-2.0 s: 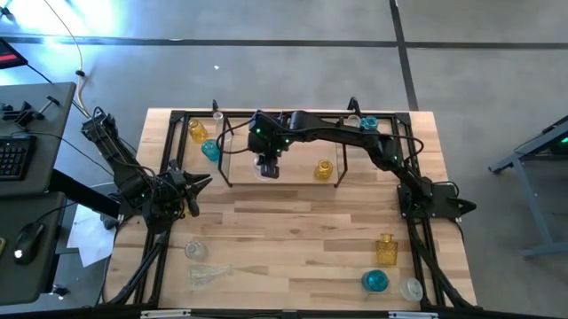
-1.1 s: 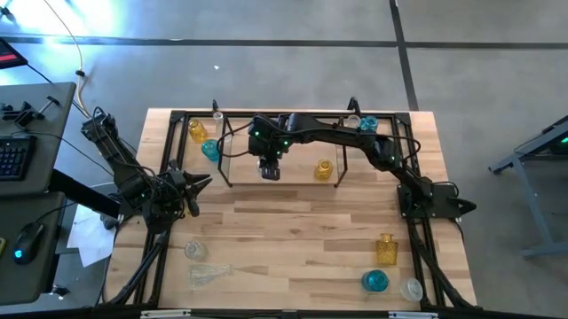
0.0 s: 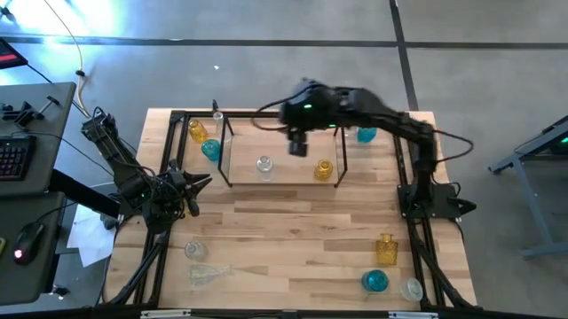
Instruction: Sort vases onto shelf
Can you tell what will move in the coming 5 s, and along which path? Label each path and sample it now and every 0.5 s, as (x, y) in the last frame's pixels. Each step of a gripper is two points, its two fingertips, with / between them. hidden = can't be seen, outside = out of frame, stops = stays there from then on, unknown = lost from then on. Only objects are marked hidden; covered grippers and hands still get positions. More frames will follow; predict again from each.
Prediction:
robot's left gripper: (211, 175)/(212, 178) (211, 175)/(212, 178) (205, 160)/(207, 163) (188, 132)/(190, 134) (186, 130)/(188, 132) (188, 132)/(189, 135) stops
robot's right gripper: (281, 129)/(283, 117) (331, 127)/(336, 115) (356, 123)/(362, 114) (356, 132)/(361, 124) (354, 124)/(359, 115) (359, 128)/(363, 120) (359, 135)/(361, 126) (352, 133)/(354, 124) stops

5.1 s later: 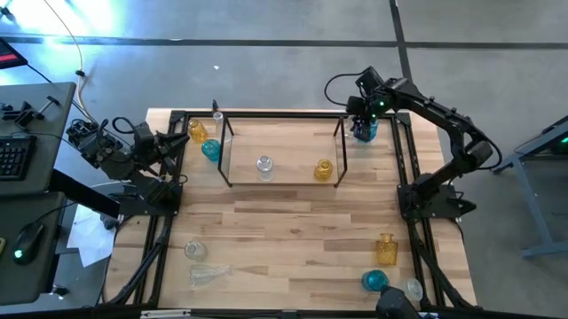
clear flared glass vase: (351, 132) (351, 132) (351, 132) (351, 129) (351, 126) (353, 115) (335, 115) (311, 119) (293, 124) (290, 137) (290, 155)
robot's right gripper: (351, 130)/(352, 122) (350, 134)/(352, 126) (348, 135)/(350, 127) (349, 132)/(349, 131) (354, 131)/(354, 131) (360, 115)/(360, 115) (356, 98)/(356, 98) (316, 132)/(316, 132) (302, 127)/(302, 127) (296, 137)/(296, 137) (297, 154)/(297, 154)

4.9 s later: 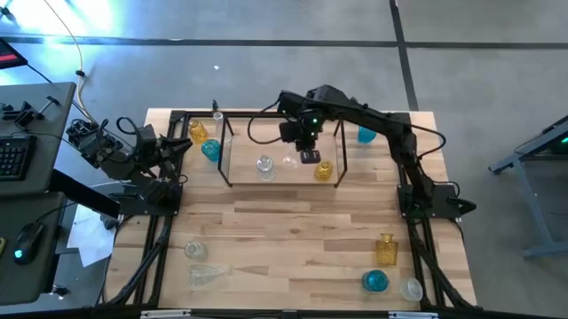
clear flared glass vase: (290, 153) (290, 162) (287, 156) (284, 141) (281, 131) (278, 138) (277, 148) stops
robot's right gripper: (297, 151)/(297, 151) (297, 158)/(297, 158) (291, 153)/(291, 153) (293, 141)/(293, 141) (285, 130)/(285, 130) (285, 137)/(285, 137) (285, 143)/(285, 143) (286, 146)/(286, 146) (285, 148)/(285, 148) stops

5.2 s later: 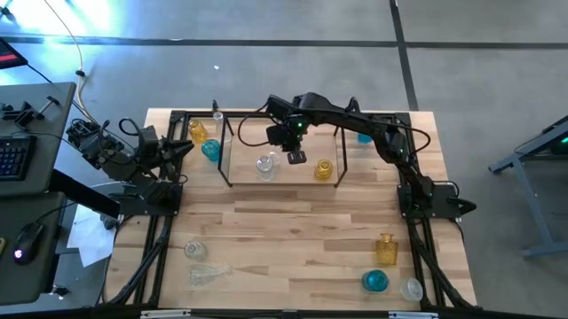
robot's right gripper: (283, 150)/(282, 147) (281, 146)/(280, 141) (287, 137)/(287, 134) (284, 137)/(284, 137) (284, 143)/(284, 143) (280, 144)/(280, 144) (278, 146)/(278, 146) (276, 147)/(276, 147) (273, 147)/(273, 147) (272, 148)/(272, 148) (288, 147)/(288, 147)

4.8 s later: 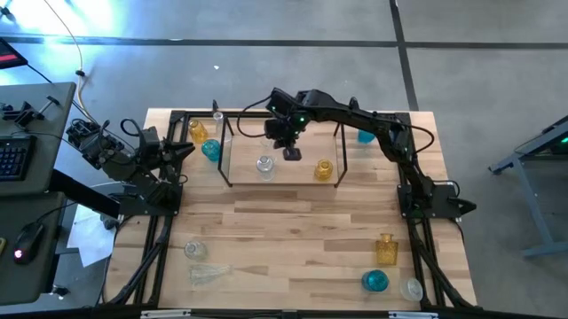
robot's left gripper: (195, 145)/(196, 148) (195, 147)/(197, 150) (204, 165)/(205, 169) (228, 195)/(228, 199) (243, 202)/(244, 206) (248, 206)/(248, 210) (248, 206)/(248, 210) (248, 206)/(248, 210) (248, 206)/(248, 210) (243, 220)/(243, 224) (218, 168)/(220, 173)
robot's right gripper: (276, 148)/(276, 148) (303, 146)/(303, 146) (321, 171)/(321, 171) (333, 209)/(333, 209) (367, 227)/(367, 227) (367, 269)/(367, 269) (375, 281)/(375, 281) (374, 279)/(374, 279) (374, 286)/(379, 278) (372, 276)/(379, 263) (372, 261)/(379, 248)

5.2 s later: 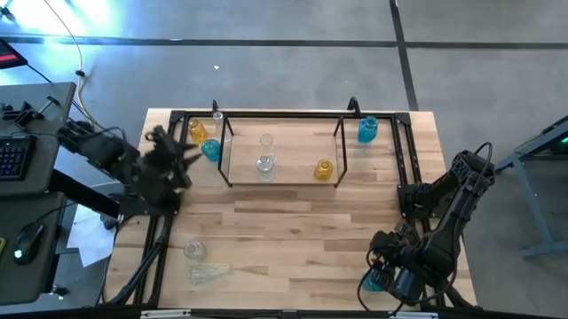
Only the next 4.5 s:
robot's left gripper: (199, 146)/(203, 154) (177, 137)/(186, 148) (180, 152)/(187, 163) (191, 144)/(196, 155) (197, 133)/(201, 143) (203, 138)/(205, 148) (207, 138)/(209, 148) (209, 140)/(211, 150) (212, 140)/(214, 150) (212, 145)/(214, 154)
robot's right gripper: (372, 259)/(379, 245) (366, 228)/(373, 214) (367, 208)/(373, 191) (367, 209)/(372, 192) (367, 211)/(372, 195) (367, 212)/(372, 195) (367, 213)/(372, 196) stops

